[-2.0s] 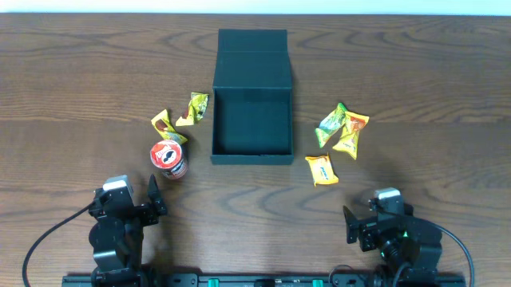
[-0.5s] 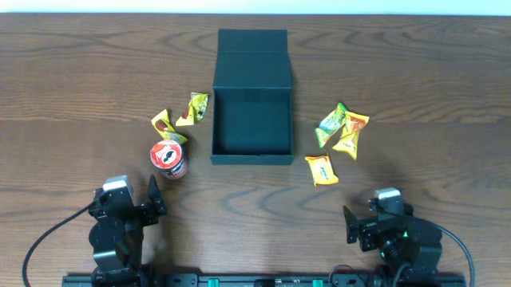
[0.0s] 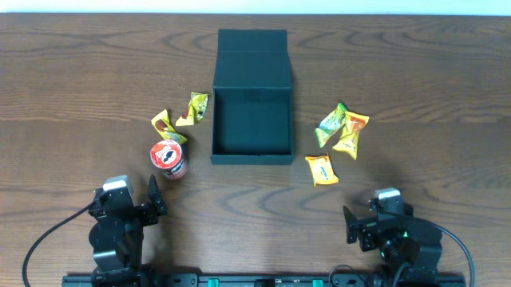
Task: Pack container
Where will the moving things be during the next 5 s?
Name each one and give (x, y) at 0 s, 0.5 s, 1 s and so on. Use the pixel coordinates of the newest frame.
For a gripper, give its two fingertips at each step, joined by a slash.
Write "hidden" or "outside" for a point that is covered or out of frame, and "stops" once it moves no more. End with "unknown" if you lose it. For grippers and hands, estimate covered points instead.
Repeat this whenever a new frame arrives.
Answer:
small red Pringles can: (169, 159) (169, 159) (169, 159) (169, 159) (169, 159) (169, 159) (169, 159) (169, 159) (170, 159) (171, 156) (186, 112)
robot's left gripper: (112, 186)/(152, 178) (112, 186)/(152, 178) (148, 181)/(181, 180) (140, 171)/(177, 172) (133, 146)/(172, 144) (153, 146)/(188, 148) (146, 149)/(183, 151) (149, 158)/(185, 159) (156, 162)/(182, 163) (158, 159)/(181, 160) (172, 114)/(195, 115)

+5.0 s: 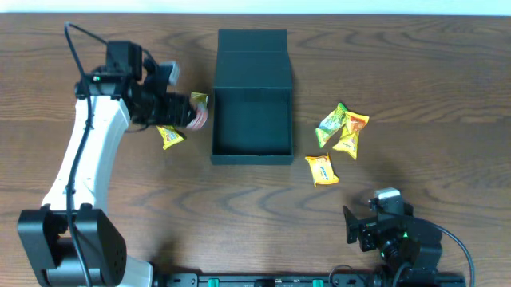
small red Pringles can: (186, 112) (233, 89) (256, 111) (258, 121) (256, 122) (253, 118) (259, 118) (258, 126) (260, 136) (255, 145) (255, 145)
robot's left gripper: (172, 114)/(195, 115) (225, 95)/(240, 93) (252, 121)/(266, 111) (252, 130)/(265, 115) (250, 133)/(264, 113) (250, 133)/(264, 112) (254, 134)/(268, 117) (250, 143)/(274, 125) (244, 149)/(270, 132) (233, 124)/(264, 112) (234, 117)/(268, 124)

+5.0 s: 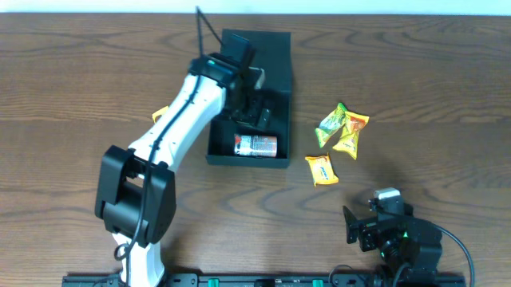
small red Pringles can: (255, 145) (255, 145) (255, 145) (255, 145) (255, 145) (255, 145) (255, 145) (260, 145) (251, 145) (237, 145) (237, 145)
robot's left gripper: (234, 117)/(268, 124) (232, 104)/(261, 119) (206, 99)/(207, 99) (157, 105)/(158, 105) (188, 134)/(189, 134) (196, 137)/(197, 137) (197, 137)/(198, 137) (213, 146)/(213, 146) (213, 146)/(214, 146) (213, 146)/(213, 146) (206, 146)/(207, 146)
robot's right gripper: (345, 207)/(384, 198) (345, 207)/(384, 198) (345, 205)/(384, 196) (349, 173)/(369, 162) (333, 110)/(348, 110) (283, 116)/(283, 116) (284, 136)/(284, 136) (282, 141)/(282, 141) (273, 146)/(273, 146) (259, 150)/(259, 150) (277, 112)/(277, 112)

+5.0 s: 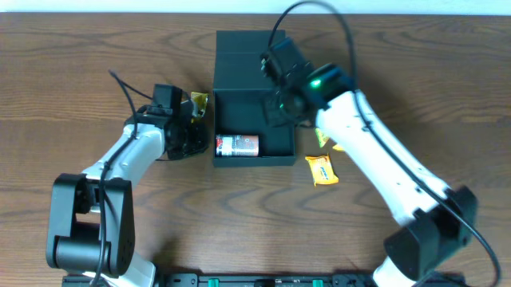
small yellow cracker packet: (322, 170) (322, 170) (322, 170) (322, 170) (322, 170) (321, 166) (323, 165) (323, 165) (323, 165) (323, 164) (322, 137)
robot's left gripper: (206, 146)/(207, 146) (194, 129)/(196, 129) (181, 130)/(202, 128) stops
robot's right gripper: (277, 112)/(277, 112) (332, 133)/(341, 133) (312, 171)/(336, 171) (307, 164)/(336, 163) (313, 165)/(329, 163) (317, 162)/(328, 162) (318, 145)/(337, 145) (312, 170)/(336, 165) (311, 165)/(332, 160) (315, 168)/(330, 165) (313, 143)/(329, 142)

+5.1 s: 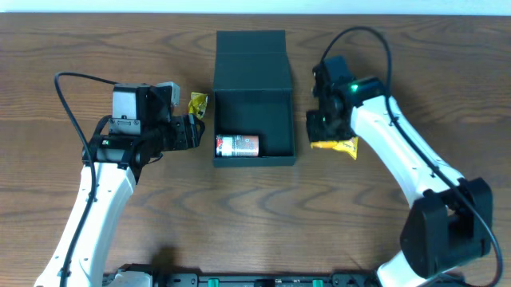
small yellow cracker packet: (322, 133) (296, 119) (273, 117) (272, 128) (276, 134) (276, 138) (276, 141) (273, 142) stops
robot's left gripper: (180, 128)/(203, 126) (173, 132)/(196, 130) (144, 139)/(169, 130) (144, 141)/(169, 131) (144, 145)/(169, 135) stops
robot's right gripper: (310, 135)/(327, 135) (283, 115)/(297, 123) (259, 112)/(272, 123) (267, 117)/(275, 133) (274, 125)/(278, 142) (269, 134)/(272, 150) (274, 132)/(276, 148) (269, 133)/(271, 149) (268, 135)/(271, 151) (267, 130)/(271, 153) (258, 120)/(261, 141)

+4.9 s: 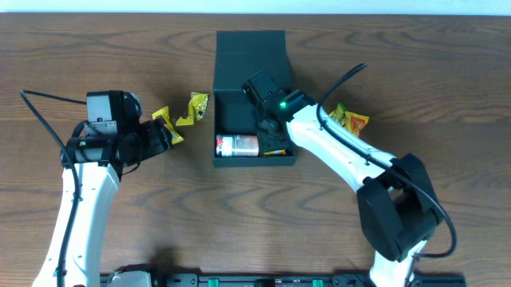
long yellow-orange snack packet: (350, 134) (350, 134) (350, 134) (350, 134) (350, 135) (330, 104) (310, 95) (292, 107) (278, 116) stops
robot's right gripper: (262, 124)/(265, 146) (311, 60)/(325, 73) (335, 124)/(351, 128) (349, 127)/(363, 132) (349, 137)/(349, 137) (348, 117)/(348, 117) (269, 103)/(269, 103) (278, 115)/(278, 115) (274, 117)/(287, 118) (310, 85)/(323, 87) (323, 129)/(333, 134)

